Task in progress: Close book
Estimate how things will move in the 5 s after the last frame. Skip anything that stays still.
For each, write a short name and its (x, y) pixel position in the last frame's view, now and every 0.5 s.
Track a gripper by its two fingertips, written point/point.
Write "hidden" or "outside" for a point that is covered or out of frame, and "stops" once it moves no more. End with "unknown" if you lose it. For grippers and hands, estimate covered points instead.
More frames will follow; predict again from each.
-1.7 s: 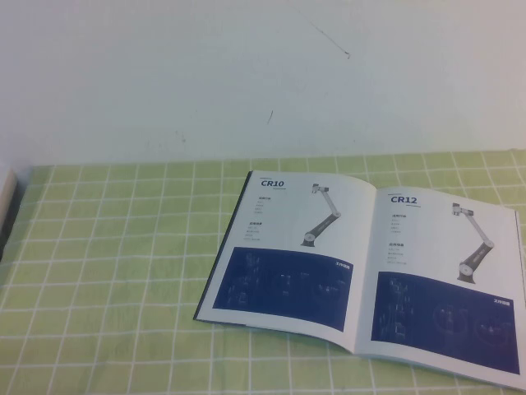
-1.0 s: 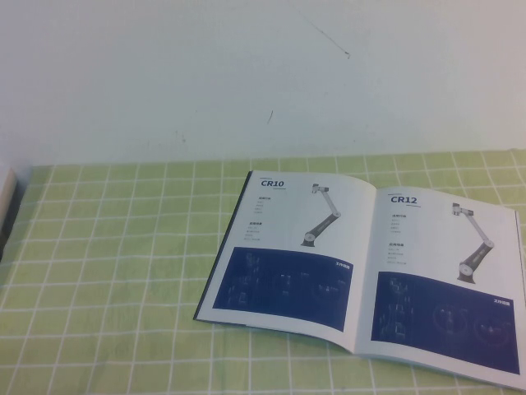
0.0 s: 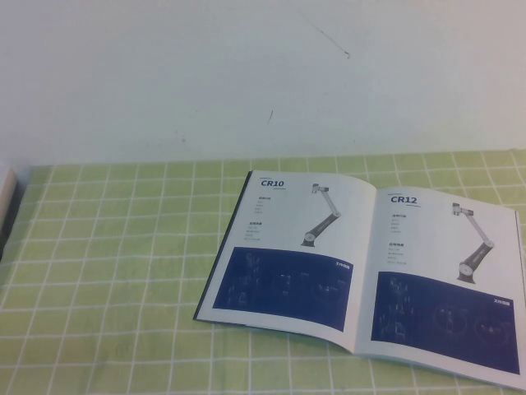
left gripper: outside outside outside outside outside (232, 238)/(209, 248) (239, 240)/(215, 250) (249, 241)/(225, 253) (252, 239)/(227, 253) (255, 236)/(230, 253) (275, 228)/(255, 246)
right gripper: outside outside outside outside outside (444, 305)/(449, 318) (444, 305)/(449, 318) (444, 305)/(449, 317) (443, 304)/(449, 316) (443, 303)/(449, 315) (454, 284)/(463, 303)

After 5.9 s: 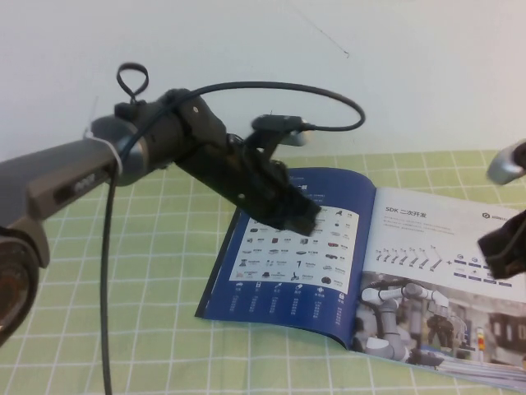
blue robot catalog book: (364, 270) (364, 270) (365, 270) (367, 269) (364, 270) (364, 270) (381, 270) (366, 264) (365, 267) stops
left gripper: (318, 211)/(310, 232) (254, 209)/(231, 226) (258, 221)/(233, 237) (286, 250)/(261, 266) (262, 241)/(230, 252) (247, 239)/(210, 251) (306, 246)/(288, 275) (362, 233)/(358, 260) (306, 234)/(287, 256) (251, 235)/(215, 251) (280, 228)/(259, 258)
right gripper: (480, 243)/(495, 275) (456, 299)/(464, 314) (450, 309)/(459, 324) (450, 309)/(459, 324) (450, 309)/(459, 324) (450, 309)/(459, 324) (450, 309)/(459, 324) (454, 295)/(461, 308) (447, 298)/(452, 315) (440, 300)/(444, 323) (440, 300)/(444, 323)

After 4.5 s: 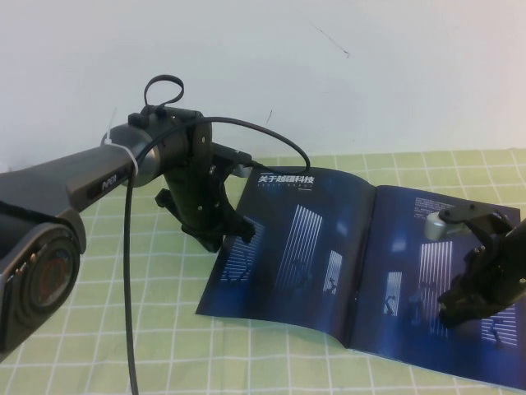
blue robot catalog book: (364, 270) (363, 271) (364, 269) (364, 270) (370, 269) (408, 267) (441, 274) (446, 284) stops
left gripper: (251, 235)/(215, 251) (280, 228)/(259, 258) (305, 209)/(295, 238) (251, 227)/(214, 240) (259, 236)/(225, 250) (323, 240)/(303, 260) (358, 215)/(345, 233) (281, 185)/(268, 206) (170, 176)/(184, 225) (90, 254)/(94, 358) (69, 267)/(71, 379)
right gripper: (440, 300)/(444, 323) (440, 300)/(444, 323) (440, 300)/(444, 323) (440, 300)/(444, 323) (440, 300)/(444, 323) (458, 295)/(469, 315) (487, 286)/(507, 304) outside outside outside outside

